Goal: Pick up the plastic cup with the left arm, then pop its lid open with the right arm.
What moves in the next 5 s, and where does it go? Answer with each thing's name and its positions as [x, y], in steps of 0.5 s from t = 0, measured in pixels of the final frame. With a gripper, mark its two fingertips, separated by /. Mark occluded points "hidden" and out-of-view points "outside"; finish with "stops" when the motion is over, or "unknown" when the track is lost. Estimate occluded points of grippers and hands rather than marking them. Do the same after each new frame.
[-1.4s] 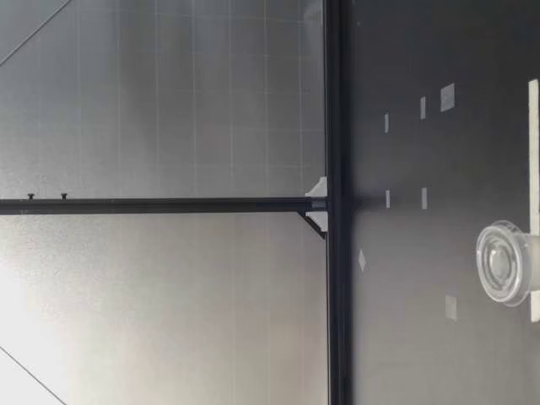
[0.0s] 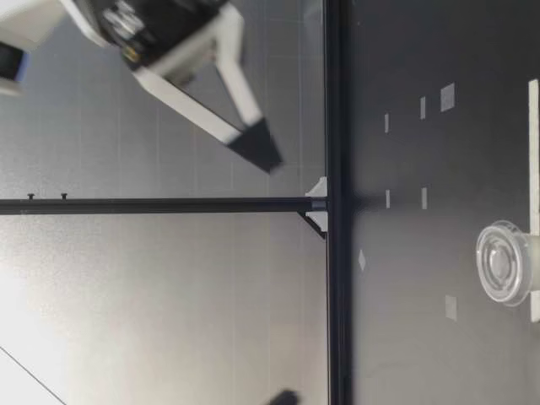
clear plastic cup with lid: [510, 263] [510, 263] [510, 263] [509, 264] [509, 264] [514, 261] [519, 257] [251, 252] [166, 250] [169, 250] [173, 250]
left gripper: [294, 400]/[289, 392] [448, 356]/[419, 345] [520, 331]/[481, 320] [531, 312]/[494, 305] [532, 296]/[501, 291] [535, 291]/[506, 284] [538, 285]/[512, 277] [292, 261]/[278, 269] [202, 245]/[196, 253] [208, 244]/[204, 251] [214, 243]/[212, 249]
right gripper: [275, 168]/[273, 167] [388, 211]/[384, 208] [450, 238]/[444, 235] [479, 238]/[472, 235] [500, 234]/[493, 231] [508, 232]/[502, 229] [517, 230]/[510, 227] [258, 65]/[266, 71] [143, 173]/[223, 187] [116, 161]/[180, 179] [89, 148]/[137, 171]

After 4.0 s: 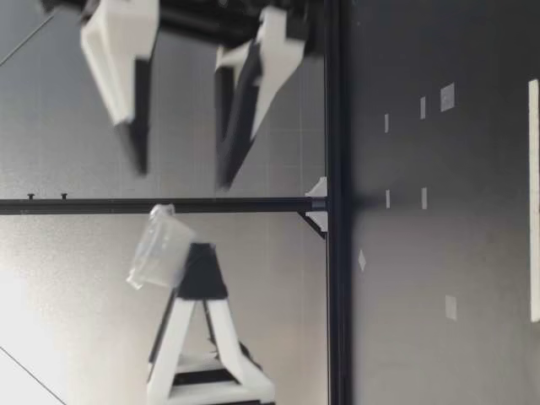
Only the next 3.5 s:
left gripper: [202, 245]/[196, 253] [208, 244]/[204, 251] [214, 243]/[212, 249] stops
right gripper: [143, 173]/[223, 187] [116, 161]/[180, 179] [89, 148]/[137, 171] [139, 157]/[166, 179] [155, 161]/[180, 182] stops

